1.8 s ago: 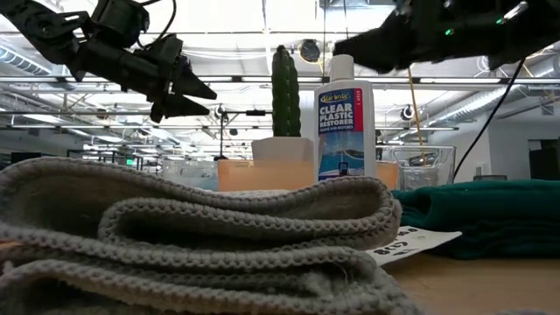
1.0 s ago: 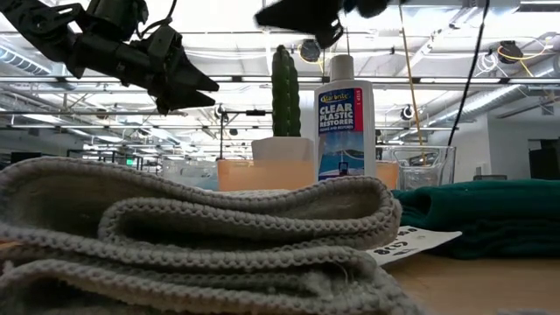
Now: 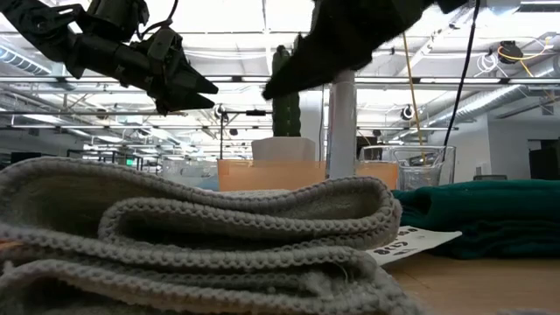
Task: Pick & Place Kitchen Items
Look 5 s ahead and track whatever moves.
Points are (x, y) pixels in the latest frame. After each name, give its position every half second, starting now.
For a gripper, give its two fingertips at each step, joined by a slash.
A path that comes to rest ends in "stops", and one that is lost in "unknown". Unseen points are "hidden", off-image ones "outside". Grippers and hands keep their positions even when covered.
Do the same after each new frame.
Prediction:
white plastic restorer bottle: (342, 140) (325, 141) (264, 175) (249, 184) (249, 185) (249, 186) (250, 187) (261, 189) (262, 195) stops
blue sponge: hidden hidden hidden hidden hidden hidden hidden hidden (294, 150) (284, 185) (283, 197)
robot's right gripper: (281, 72)/(277, 84) (303, 50)/(297, 67) (306, 132)/(295, 134) (313, 145)/(298, 141) (329, 186)/(314, 178) (313, 205)/(298, 194) (308, 207)/(305, 205) (304, 160)/(304, 159) (298, 79)/(298, 80) (299, 47)/(299, 47) (305, 128)/(288, 138)

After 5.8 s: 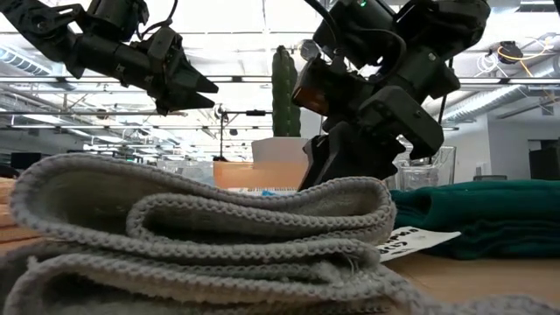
blue sponge: (284, 204) (294, 188) (303, 172) (300, 159) (294, 156) (293, 154) (290, 145) (281, 128) (268, 102) (261, 88) (265, 89)
robot's left gripper: (216, 103)/(219, 89) (216, 102)/(219, 89) (215, 104)/(219, 90) (216, 103)/(219, 89) (216, 102)/(219, 89) (216, 102)/(219, 88) (221, 105)/(221, 78) (231, 104)/(229, 73) (241, 87)/(237, 50) (268, 102)/(272, 73) (273, 93)/(274, 91)
robot's right gripper: (335, 220)/(325, 218) (332, 218)/(331, 218) (306, 129)/(306, 129) (302, 140)/(302, 140) (316, 140)/(292, 132) (320, 136)/(295, 116) (316, 136)/(295, 115) (302, 122)/(287, 97) (286, 99)/(278, 74) (279, 87)/(273, 62) (275, 76)/(272, 55)

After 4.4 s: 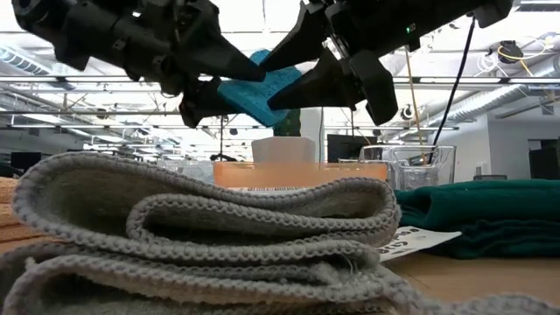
blue sponge: (261, 88) (263, 88) (270, 91) (270, 92) (270, 91) (270, 90) (270, 89) (246, 53) (227, 82) (212, 118) (205, 153)
robot's left gripper: (263, 104)/(266, 75) (272, 96)/(274, 85) (275, 100)/(275, 99) (275, 100)/(275, 99) (275, 99)/(276, 98) (276, 98)/(276, 97) (275, 95)/(275, 94) (250, 62)/(250, 62) (230, 86)/(230, 86) (214, 128)/(214, 127) (211, 163)/(212, 163)
robot's right gripper: (280, 88)/(274, 63) (278, 85)/(273, 61) outside outside outside outside outside outside outside outside outside

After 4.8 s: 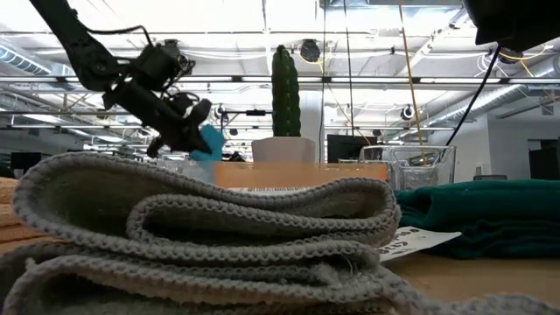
blue sponge: (207, 146) (204, 163) (202, 172) (200, 177) stops
robot's left gripper: (211, 153)/(212, 152) (208, 165)/(214, 161) (205, 153)/(217, 145) (201, 119)/(211, 108) (218, 74)/(215, 51) (203, 36)/(176, 4) (148, 4)/outside (175, 151)/(146, 142) (147, 207)/(132, 210) (155, 162)/(168, 159) (130, 184)/(144, 187)

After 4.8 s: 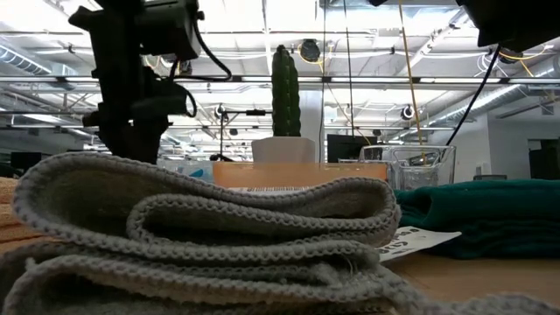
blue sponge: hidden hidden hidden hidden hidden hidden (159, 171) (164, 145) (174, 122) (199, 123) (210, 144)
robot's left gripper: (133, 175)/(148, 177) (126, 192)/(144, 197) (132, 200)/(147, 199) (144, 197)/(159, 199) (152, 219)/(161, 224) (154, 214)/(154, 215) (162, 180)/(162, 180) (172, 139)/(173, 139) (186, 125)/(186, 125) (202, 121)/(202, 121) (214, 143)/(214, 143)

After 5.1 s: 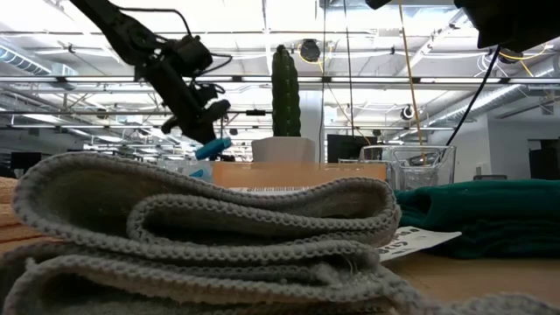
blue sponge: (213, 149) (211, 160) (211, 170) stops
robot's left gripper: (217, 147)/(217, 147) (217, 172)/(218, 172) (214, 173)/(221, 172) (208, 148)/(223, 145) (179, 121)/(188, 116) (140, 148)/(142, 143) (129, 171)/(129, 169) (123, 191)/(117, 188) (133, 180)/(122, 178) (166, 179)/(156, 179) (165, 201)/(155, 206)

